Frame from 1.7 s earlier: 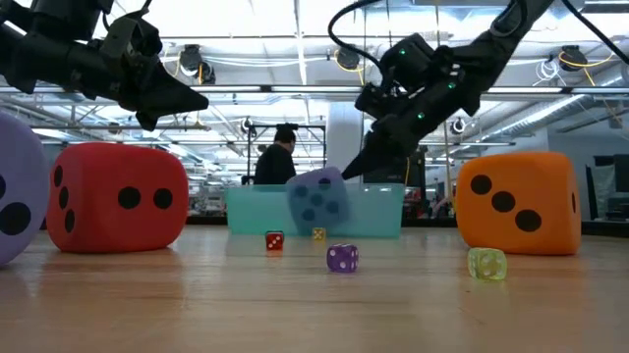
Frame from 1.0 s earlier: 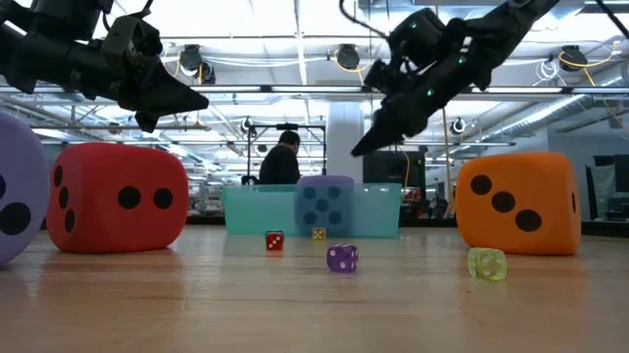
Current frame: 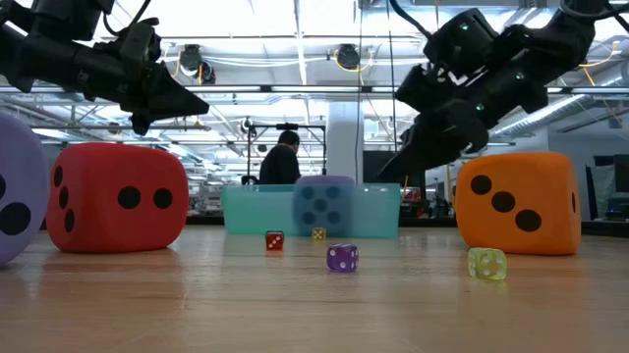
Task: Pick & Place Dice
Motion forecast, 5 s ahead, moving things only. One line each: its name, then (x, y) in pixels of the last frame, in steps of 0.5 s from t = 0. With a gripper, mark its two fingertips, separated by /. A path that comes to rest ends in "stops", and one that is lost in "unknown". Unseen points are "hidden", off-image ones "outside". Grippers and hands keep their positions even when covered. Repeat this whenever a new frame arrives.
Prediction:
robot's left gripper: (209, 107)/(210, 104) (209, 107)/(210, 105) (209, 107)/(210, 105) (207, 116)/(207, 114) (208, 112)/(208, 109) (208, 108)/(208, 106) (203, 46)/(205, 41) (137, 90)/(158, 71) (151, 108)/(183, 78) (149, 99)/(174, 57) (132, 103)/(184, 70)
robot's right gripper: (377, 188)/(377, 188) (382, 200)/(382, 200) (383, 168)/(383, 168) (419, 48)/(419, 48) (456, 93)/(456, 93) (454, 116)/(454, 116) (454, 115)/(454, 115) (454, 116)/(454, 116) (454, 115)/(454, 115) (454, 115)/(454, 115) (455, 122)/(455, 122)

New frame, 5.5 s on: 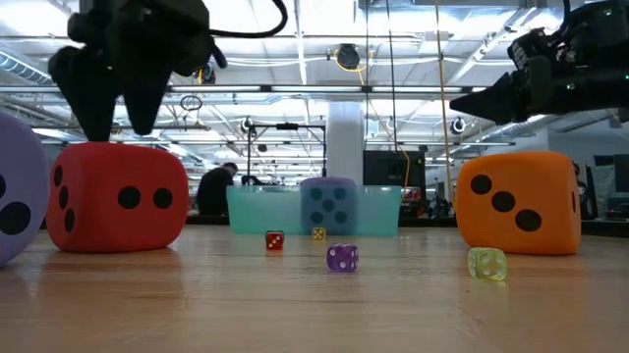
red foam die: (117, 197) (117, 197) (117, 197) (117, 197) (117, 192) (115, 190) (113, 187) (110, 188) (114, 186) (120, 186) (140, 189)
robot's left gripper: (102, 150)/(143, 135) (118, 152)/(159, 134) (127, 152)/(170, 132) (97, 150)/(136, 134) (115, 162)/(151, 152) (112, 177)/(148, 179) (90, 199)/(123, 207) (89, 206)/(121, 217) (112, 164)/(150, 160) (95, 174)/(133, 177) (118, 207)/(153, 217)

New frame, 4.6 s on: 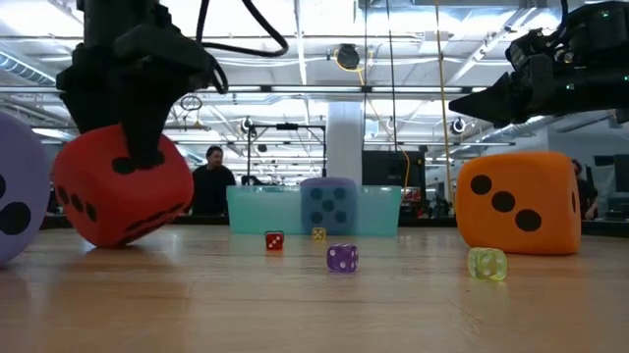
red foam die: (122, 185) (145, 190) (147, 191) (153, 190) (176, 167) (207, 124) (249, 86) (275, 102) (273, 170) (274, 194) (274, 194)
robot's left gripper: (98, 188)/(130, 194) (119, 207)/(155, 217) (119, 217)/(162, 227) (146, 190)/(189, 196) (161, 156)/(205, 149) (197, 104)/(240, 78) (244, 89)/(280, 61) (263, 95)/(296, 69) (268, 154)/(305, 141) (237, 51)/(266, 20) (147, 38)/(150, 35)

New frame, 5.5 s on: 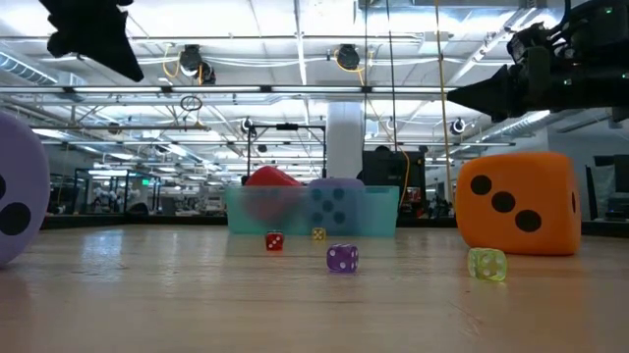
robot's left gripper: (144, 80)/(145, 79) (162, 83)/(162, 82) (145, 116)/(144, 114) (98, 91)/(97, 90) (100, 32)/(99, 31) outside (55, 3)/outside outside (27, 52)/outside (22, 93)/outside (18, 108)/outside

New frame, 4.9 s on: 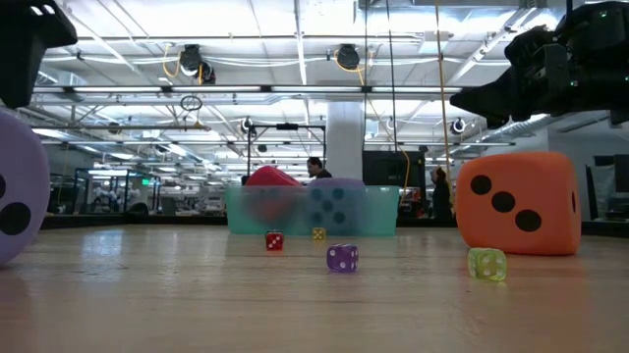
purple foam die: (5, 189) (5, 189) (3, 180) (2, 176) (0, 172) hidden hidden hidden hidden (20, 185) (20, 185)
robot's left gripper: (26, 104)/outside (21, 110)/outside outside outside outside outside outside outside outside (39, 154)/(15, 170) (60, 73)/(44, 21)

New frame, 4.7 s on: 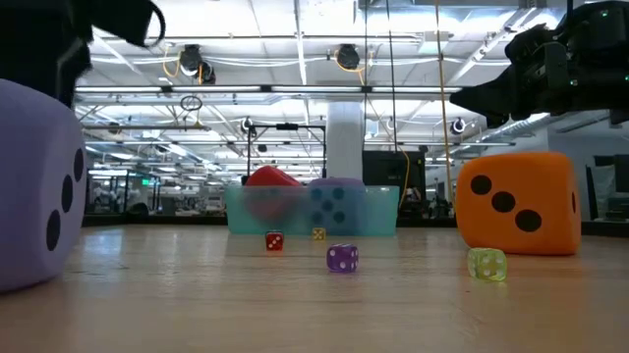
purple foam die: (20, 185) (20, 185) (20, 185) (19, 184) (18, 181) (49, 189) (126, 196) (202, 200) (226, 201) stops
small red die: (274, 240) (274, 240) (274, 240) (274, 240) (274, 240) (274, 240) (274, 240) (285, 241) (292, 242) stops
robot's left gripper: (54, 129)/(36, 128) (44, 72)/outside (30, 82)/outside (11, 115)/outside outside (50, 146)/(12, 135) (133, 156)/(141, 175) (190, 119)/(206, 130) (146, 83)/(153, 98) (121, 126)/(121, 125) (136, 162)/(136, 162)
robot's right gripper: (454, 106)/(454, 106) (454, 106)/(454, 106) (454, 106)/(454, 106) (454, 106)/(454, 106) (454, 106)/(454, 106) (452, 114)/(452, 114) (442, 121)/(442, 121) (437, 116)/(437, 116) (427, 128)/(427, 128) (387, 124)/(387, 124) (343, 167)/(343, 167)

